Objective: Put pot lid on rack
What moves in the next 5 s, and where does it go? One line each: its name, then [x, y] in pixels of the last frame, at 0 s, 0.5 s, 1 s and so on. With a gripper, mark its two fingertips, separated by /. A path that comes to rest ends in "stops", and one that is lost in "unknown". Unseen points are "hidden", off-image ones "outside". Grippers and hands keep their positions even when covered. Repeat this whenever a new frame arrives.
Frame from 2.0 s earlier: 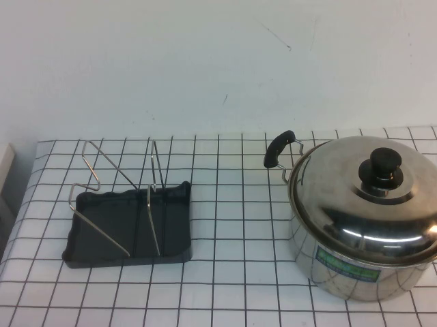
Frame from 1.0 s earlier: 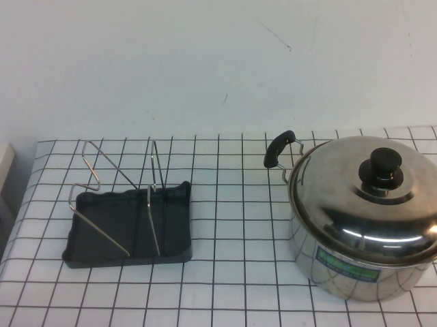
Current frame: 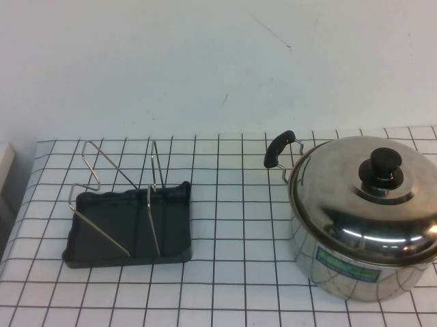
steel pot lid with black knob: [373, 200] [373, 200] [373, 200] [373, 200] [373, 200] [373, 199] [373, 199] [374, 198] [371, 192] [350, 171] [306, 177]
left gripper: outside outside outside outside [14, 256]/[7, 244] [13, 252]/[6, 240] [12, 250]/[6, 239] [12, 249]/[5, 238] [12, 248]/[5, 238] outside [86, 159]/[73, 153]
right gripper: outside outside outside outside [363, 183]/[397, 148] [358, 181]/[387, 149] [359, 176]/[383, 149] [359, 170]/[379, 149] [358, 160]/[373, 142] [341, 135]/[355, 112] [299, 137]/[310, 100]

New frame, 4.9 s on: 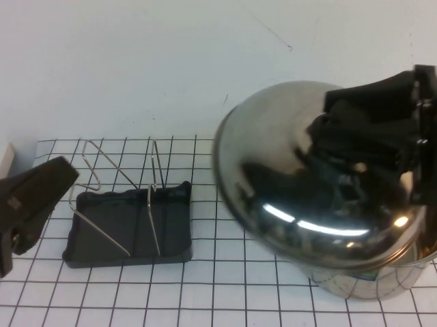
steel pot lid with black knob: [321, 176] [244, 181] [199, 174] [203, 166] [182, 166] [158, 169] [117, 149] [117, 100] [123, 86] [115, 107] [106, 127]
black lid rack with wire holders: [128, 217] [128, 217] [128, 217] [128, 217] [128, 217] [128, 217] [128, 217] [128, 217] [132, 218] [139, 221] [146, 224]
left gripper: [74, 170]/[61, 159] [134, 114]/[119, 129] [99, 106]/[92, 119] [103, 108]/[95, 121] [152, 148]/[126, 141] [170, 176]/[139, 160] [151, 150]/[124, 143] [160, 107]/[130, 106] [165, 98]/[134, 96] [150, 113]/[125, 110] [135, 128]/[116, 123]
right gripper: [313, 136]/[326, 102] [242, 142]/[245, 94] [204, 142]/[210, 91] [205, 130]/[214, 84] [202, 128]/[209, 81] [197, 127]/[210, 78] [262, 62]/[302, 26] [347, 90]/[370, 69] [383, 138]/[385, 123] [385, 150]/[387, 135] [387, 162]/[389, 147]

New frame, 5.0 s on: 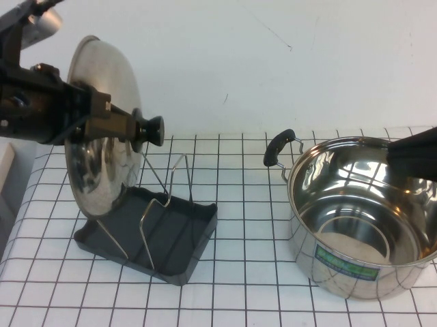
steel pot lid with black knob: [106, 127] [124, 160] [126, 167] [128, 175] [130, 181] [130, 184] [129, 187] [126, 189] stops
left gripper: [135, 128]/[116, 123] [150, 163]/[133, 153] [152, 175]/[135, 163] [154, 187]/[137, 173] [153, 185]/[134, 169] [147, 164]/[124, 146] [123, 143]/[106, 125] [89, 122]/[83, 107] [61, 106]/[65, 93] outside outside
right gripper: [387, 162]/[389, 147] [385, 170]/[386, 157] [385, 170]/[387, 156] [386, 169]/[387, 156] [386, 169]/[387, 155] [387, 169]/[388, 156] [392, 172]/[393, 159] [399, 176]/[401, 163] [405, 180]/[407, 167] outside outside

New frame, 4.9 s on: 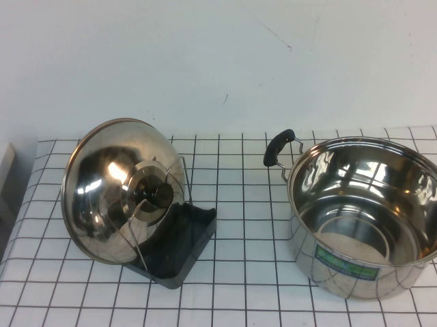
left gripper: outside outside [48, 243]/[38, 232] outside outside [6, 324]/[2, 316] outside outside outside outside outside

